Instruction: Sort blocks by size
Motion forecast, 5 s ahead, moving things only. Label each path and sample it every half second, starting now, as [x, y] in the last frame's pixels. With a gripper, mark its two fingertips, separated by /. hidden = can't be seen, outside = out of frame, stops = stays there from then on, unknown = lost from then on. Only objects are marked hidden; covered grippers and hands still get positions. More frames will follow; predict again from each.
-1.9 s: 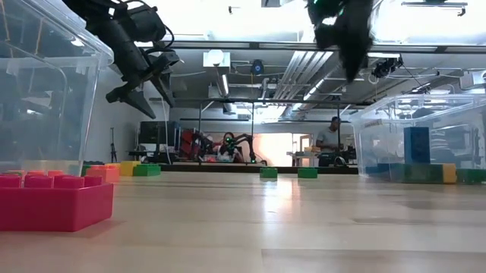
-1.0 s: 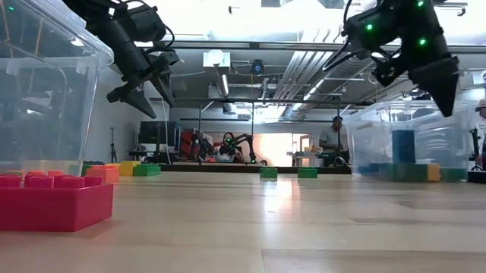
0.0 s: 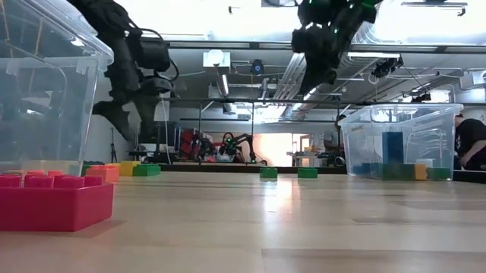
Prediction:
yellow-orange block: [113, 169] [114, 169] [114, 169] [125, 162] [177, 129] [243, 96] [337, 82] [375, 108] [409, 159] stops
robot's left gripper: [128, 140]/[148, 134] [106, 148]/[131, 148] [102, 162]/[126, 162] [101, 175]/[121, 176] [138, 133]/[145, 132] [252, 102]/[257, 97] [346, 73]/[351, 67] [357, 100]/[366, 91] [351, 71]/[362, 52] [272, 102]/[272, 102] [282, 42]/[282, 42]
robot's right gripper: [301, 94]/[301, 94] [300, 109]/[300, 109] [293, 106]/[293, 106] [294, 107]/[294, 107] [289, 67]/[289, 67] [290, 16]/[290, 16] [286, 7]/[286, 7] [286, 7]/[286, 7] [285, 6]/[285, 6] [336, 65]/[336, 65] [359, 118]/[359, 118]

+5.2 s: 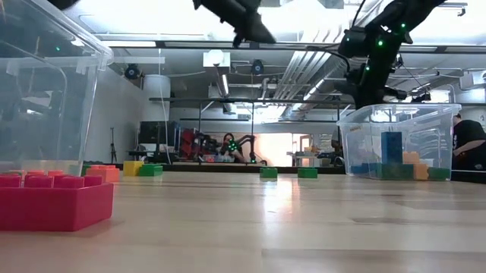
clear plastic bin with blocks: [399, 142] [399, 142] [386, 142] [380, 141] [375, 141] stops
yellow-orange block: [409, 159] [409, 159] [397, 159] [392, 159] [387, 159] stops
robot's left gripper: [275, 43]/[275, 43] [220, 53]/[220, 53] [216, 54]/[216, 54] [212, 66]/[212, 66] [212, 66]/[212, 66] [193, 81]/[194, 80] [161, 129]/[180, 121] [198, 67]/[183, 61] [222, 36]/[213, 13] [242, 18]/outside [114, 92]/[12, 39]
robot's right gripper: [358, 123]/[358, 123] [353, 127]/[353, 127] [338, 127]/[338, 127] [364, 129]/[364, 129] [343, 123]/[343, 123] [344, 98]/[344, 98] [342, 99]/[342, 99] [330, 93]/[330, 93] [318, 25]/[318, 25] outside outside

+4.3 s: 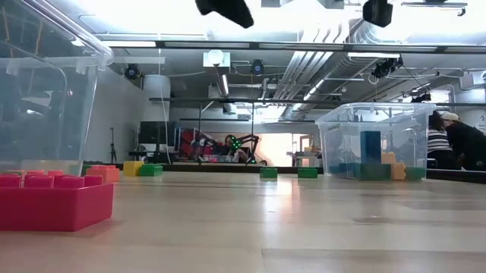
long red block: [53, 202] [53, 202] [53, 202] [82, 186] [227, 105] [296, 81] [338, 83] [352, 130] hidden hidden hidden
robot's left gripper: [249, 27]/outside [158, 20]/outside [104, 167]/[44, 173] [83, 217]/[20, 241] [238, 119]/[241, 119] [336, 30]/[342, 22] [337, 68]/[343, 63] [344, 76]/[357, 67] [299, 69]/[309, 53] [219, 96]/[218, 91] [180, 85]/[180, 85]
robot's right gripper: [334, 1]/[334, 1] outside outside outside outside outside outside outside outside outside outside

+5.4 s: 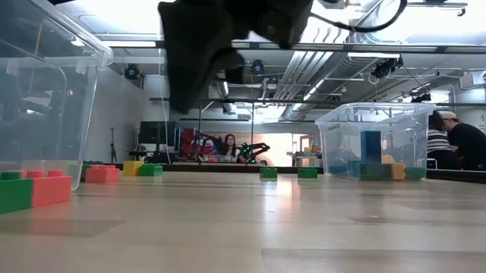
empty clear plastic bin: [46, 97] [46, 97] [46, 97] [42, 98] [37, 98] [32, 99] [32, 99] [25, 102] stops
long green block: [11, 193] [11, 193] [11, 193] hidden hidden hidden hidden hidden hidden [141, 193] [141, 193]
small orange block: [36, 188] [36, 188] [36, 188] [38, 188] [39, 188] [41, 188] [41, 188] [41, 188] [41, 188] [47, 187] [49, 187]
robot's left gripper: [177, 117]/[177, 117] [61, 160]/[61, 160] outside outside outside [93, 160]/[93, 160] outside outside outside [168, 167]/[168, 167] [212, 83]/[212, 83]

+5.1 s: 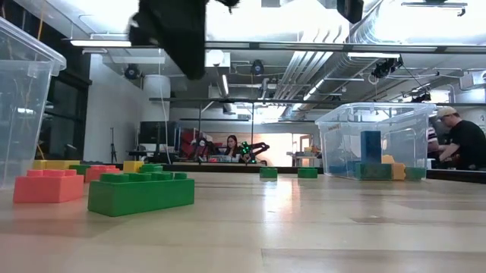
long green block: [141, 193] [141, 193] [141, 193] [200, 170] [324, 71] [336, 69] [344, 101] [352, 133] [359, 165] stops
green block: [150, 170] [150, 170] [150, 170] [150, 170] [150, 170] [150, 170] [150, 170] [150, 170] [150, 170] [150, 170] [161, 170]
robot's left gripper: [198, 80]/[199, 80] [155, 126]/[186, 113] [134, 197]/[180, 204] [198, 176]/[206, 178] [323, 74]/[330, 69] [337, 70]/[341, 65] [340, 88]/[352, 79] [270, 93]/[280, 84] [165, 132]/[183, 129] [159, 157]/[160, 157] [149, 162]/[149, 162]

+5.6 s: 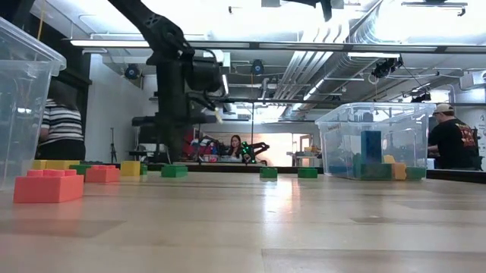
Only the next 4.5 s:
green block: [174, 171] [174, 171] [174, 171] [188, 164] [254, 121] [329, 104] [355, 144] [349, 159] stops
robot's left gripper: [174, 160]/[174, 160] [167, 154]/[174, 154] [166, 160]/[189, 160] [166, 176]/[185, 174] [263, 92]/[268, 87] [338, 78]/[342, 73] [317, 97]/[330, 80] [227, 77]/[239, 63] [194, 37]/[197, 11] [195, 26]/outside
robot's right gripper: outside [280, 0]/[280, 0] [282, 6]/[282, 6] [282, 8]/[282, 8] outside outside outside outside/[292, 4] [268, 95]/[270, 103] [266, 147]/[260, 144]

